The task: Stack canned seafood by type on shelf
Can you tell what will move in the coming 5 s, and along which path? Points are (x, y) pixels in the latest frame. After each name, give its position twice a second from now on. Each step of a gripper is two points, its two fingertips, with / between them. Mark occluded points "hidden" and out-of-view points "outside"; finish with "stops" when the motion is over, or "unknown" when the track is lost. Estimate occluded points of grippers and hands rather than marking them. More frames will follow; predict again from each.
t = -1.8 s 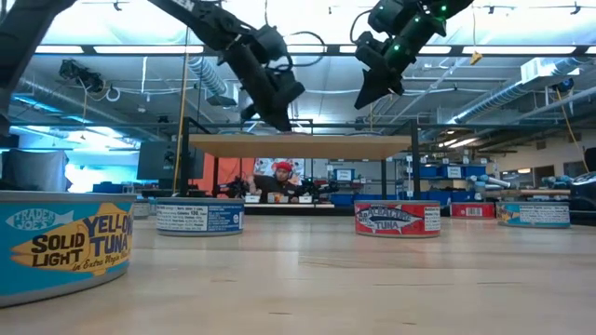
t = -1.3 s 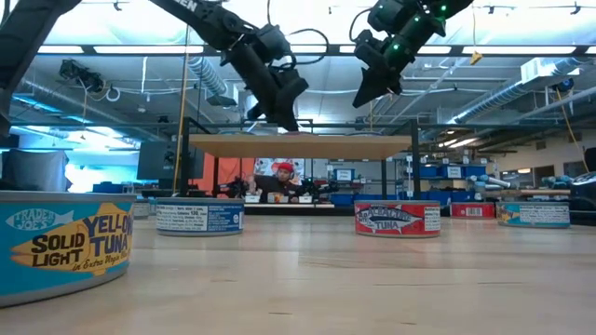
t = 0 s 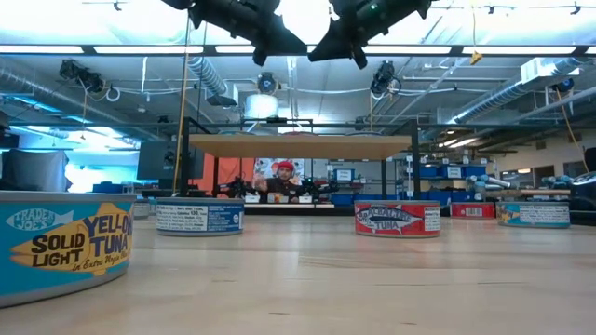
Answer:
robot's left gripper: (307, 48)/(307, 48) (301, 20)/(301, 20) (264, 25)/(264, 25) (229, 30)/(229, 29) (149, 34)/(149, 34) outside outside outside outside outside outside
robot's right gripper: (309, 56)/(309, 56) (305, 49)/(305, 49) (306, 44)/(306, 45) (311, 49)/(311, 49) stops

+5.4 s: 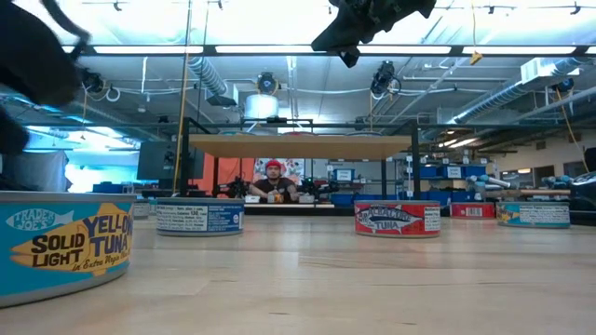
blue tuna can: (200, 217) (200, 217) (250, 216) (256, 215) stops
blue tuna can: hidden hidden (176, 218) (193, 220) (206, 222) (206, 222) (206, 222) (210, 223) (209, 200) (222, 192) (239, 189)
robot's left gripper: outside (57, 223)/(57, 223) (194, 214)/(194, 214) (200, 208)/(200, 208) (284, 148)/(284, 148) (208, 140)/(208, 140) (197, 189)/(197, 189) (212, 208)/(212, 208) (214, 214)/(214, 214) stops
robot's right gripper: (312, 45)/(312, 45) (320, 27)/(320, 28) (340, 6)/(340, 7) (360, 2)/(360, 4) outside outside (267, 77)/(267, 79) (227, 211)/(228, 212) (210, 180)/(211, 180) (216, 134)/(217, 135) (239, 86)/(244, 94)

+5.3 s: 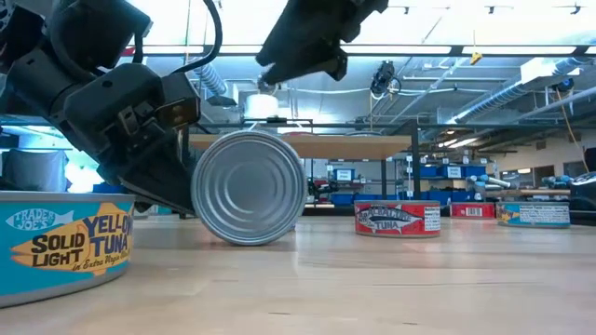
blue tuna can: (249, 188) (249, 188) (237, 188) (229, 188) (234, 188) (238, 188) (240, 188) (240, 174) (269, 123) (326, 81) (344, 91)
robot's left gripper: (212, 214)/(212, 214) (213, 214)/(213, 214) (219, 205)/(219, 205) (234, 187)/(234, 187) (240, 178)/(240, 178) (240, 178)/(240, 178) (240, 178)/(240, 178) (242, 178)/(242, 178) (269, 116)/(269, 116) (277, 75)/(277, 75) (278, 74)/(278, 74)
robot's right gripper: (263, 62)/(270, 81) (288, 106)/(288, 126) (268, 142)/(271, 153) (252, 142)/(260, 153) (249, 138)/(256, 152) (252, 141)/(257, 153) (254, 143)/(257, 150) (253, 143)/(256, 150) (276, 72)/(278, 83) (344, 53)/(344, 49) (349, 77)/(351, 67)

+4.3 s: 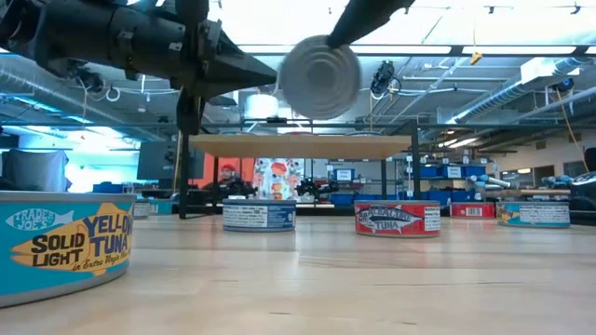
blue tuna can: (319, 77) (338, 88) (350, 99) (351, 112) (353, 124) (353, 127) (353, 127) (353, 127) (357, 128) (361, 130) (363, 130)
robot's right gripper: (331, 49)/(330, 53) (347, 65)/(349, 55) (353, 91)/(353, 82) (363, 112)/(363, 102) (362, 121)/(364, 111) (359, 107)/(365, 99) (335, 84)/(336, 84) (322, 107)/(323, 107) (340, 121)/(341, 121) (344, 116)/(344, 116) (360, 115)/(361, 115)

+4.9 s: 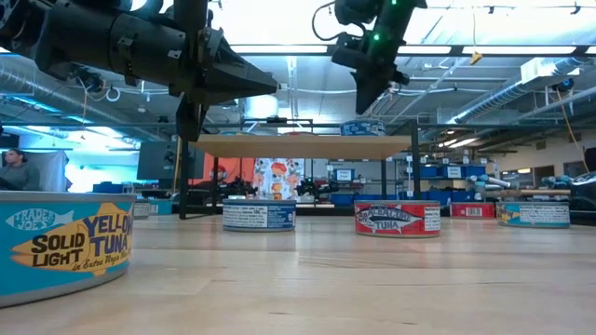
robot's left gripper: (276, 85)/(276, 85) (276, 85)/(276, 85) (276, 85)/(276, 85) (276, 85)/(276, 85) (278, 82)/(278, 82) (302, 49)/(302, 49) (313, 61)/(313, 61) (314, 66)/(314, 66) (312, 67)/(312, 67) (310, 72)/(310, 72) (311, 77)/(311, 77)
robot's right gripper: (358, 113)/(358, 113) (369, 118)/(369, 118) (387, 122)/(388, 122) (390, 122)/(391, 122) (379, 48)/(380, 48) (467, 4)/(467, 5) outside outside outside (554, 205)/(553, 205) (549, 170)/(548, 177)

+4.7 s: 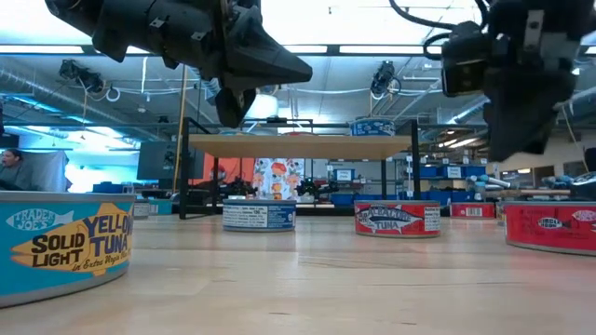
red salmon can: (575, 228) (569, 224) (563, 219) (557, 215) (513, 103) (404, 37) (362, 27) (359, 17) stops
robot's left gripper: (310, 73)/(310, 73) (313, 81)/(313, 81) (313, 81)/(313, 81) (313, 81)/(313, 81) (334, 33)/(334, 24) outside outside outside outside outside outside
robot's right gripper: (497, 159)/(496, 162) (568, 185)/(567, 193) (580, 215)/(579, 221) (549, 204)/(549, 205) (524, 135)/(524, 136) (422, 68)/(422, 68) (387, 50)/(387, 50) (384, 42)/(384, 42) stops

